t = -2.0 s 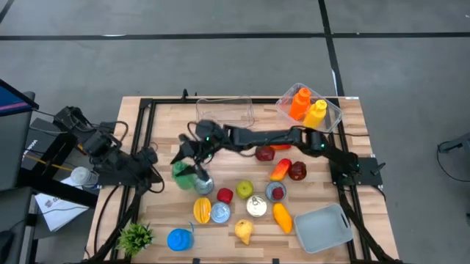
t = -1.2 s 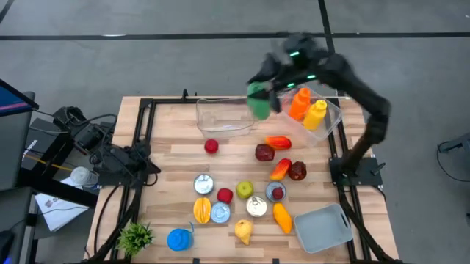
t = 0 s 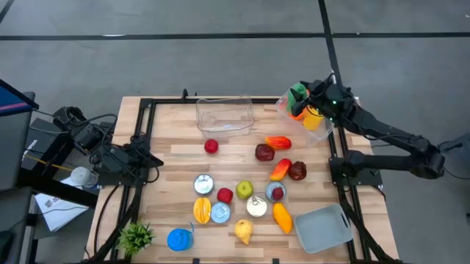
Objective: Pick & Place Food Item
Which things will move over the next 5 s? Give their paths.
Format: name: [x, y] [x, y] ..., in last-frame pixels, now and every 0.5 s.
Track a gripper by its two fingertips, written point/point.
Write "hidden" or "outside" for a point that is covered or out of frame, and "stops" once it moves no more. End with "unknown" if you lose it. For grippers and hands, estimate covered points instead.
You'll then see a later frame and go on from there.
green squeeze bottle: [296, 99] [292, 102] [292, 104] [292, 108] [292, 113] [293, 114] stops
robot's right gripper: [290, 89]/[299, 82] [283, 91]/[292, 85] [290, 92]/[298, 88] [288, 94]/[296, 90] [285, 96]/[293, 92] [285, 95]/[295, 90] [289, 91]/[301, 84] [260, 132]/[265, 115] [214, 199]/[211, 177] [184, 235]/[176, 214] [177, 252]/[165, 233]

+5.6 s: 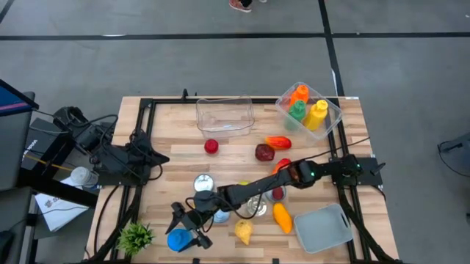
blue squeeze bottle: [180, 240] [180, 240] [180, 239] [180, 238] [198, 224] [252, 153] [297, 124] [324, 109] [323, 116] [321, 121] [318, 124]
robot's right gripper: [178, 252]/[166, 235] [177, 249]/[166, 233] [176, 245]/[168, 234] [175, 239]/[168, 229] [192, 224]/[184, 215] [251, 152]/[250, 139] [323, 94]/[331, 88] [325, 100]/[334, 95] [326, 105]/[336, 101] [320, 113]/[329, 109] [317, 116]/[327, 113]

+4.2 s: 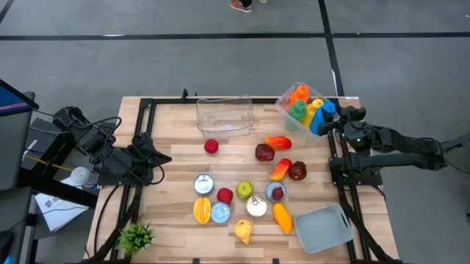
blue squeeze bottle: [322, 119] [320, 122] [317, 126] [316, 127] stops
robot's right gripper: [322, 109]/[332, 105] [320, 113]/[329, 110] [316, 117]/[326, 114] [317, 116]/[326, 114] [314, 118]/[324, 115] [312, 118]/[324, 114] [319, 110]/[333, 106] [317, 112]/[329, 104] [283, 152]/[289, 138] [268, 196]/[269, 179] [251, 218]/[248, 198]

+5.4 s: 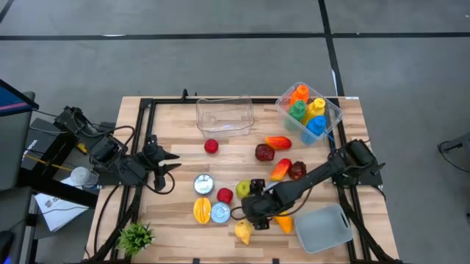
silver pull-tab can: hidden hidden hidden hidden [258, 208] [258, 208] [257, 207] [257, 205] [260, 202] [270, 197] [297, 204]
robot's left gripper: [180, 158]/[181, 164] [180, 159]/[181, 167] [180, 159]/[181, 166] [180, 159]/[181, 167] [179, 161]/[181, 171] [183, 164]/[184, 174] [185, 166]/[187, 176] stops
robot's right gripper: [251, 215]/[249, 195] [256, 213]/[256, 193] [253, 216]/[253, 196] [256, 219]/[255, 198] [264, 230]/[260, 208] [259, 224]/[256, 204] [258, 221]/[256, 207] [257, 215]/[257, 214] [258, 215]/[258, 215] [269, 208]/[269, 208] [301, 209]/[301, 209]

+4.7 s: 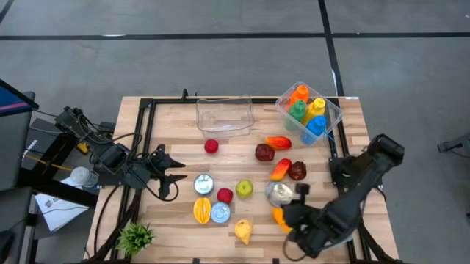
silver pull-tab can: [281, 195] [308, 210] [322, 218] [326, 221] [329, 224] stops
robot's right gripper: [282, 206]/[282, 206] [313, 217]/[313, 217] [326, 229]/[326, 229] [326, 232]/[326, 232] [325, 232]/[325, 232] [326, 233]/[326, 233] [323, 234]/[326, 228] [290, 216]/[295, 203] [277, 201]/[282, 187] [276, 199]/[281, 184] [263, 173]/[269, 159]

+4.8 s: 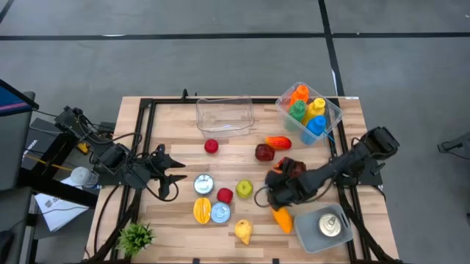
blue-grey can: hidden hidden [275, 191] hidden hidden hidden [270, 188] [269, 185] [267, 184] [278, 189] [299, 203]
small dark red plum: hidden hidden hidden [268, 190] [256, 182] [244, 166] [241, 155] stops
robot's right gripper: [268, 182]/[274, 168] [265, 188]/[269, 173] [276, 205]/[280, 190] [279, 194]/[284, 184] [263, 184]/[265, 179] [265, 198]/[268, 185] [264, 199]/[266, 187] [267, 194]/[267, 194] [265, 194]/[265, 194] [270, 200]/[270, 200] [302, 212]/[302, 212]

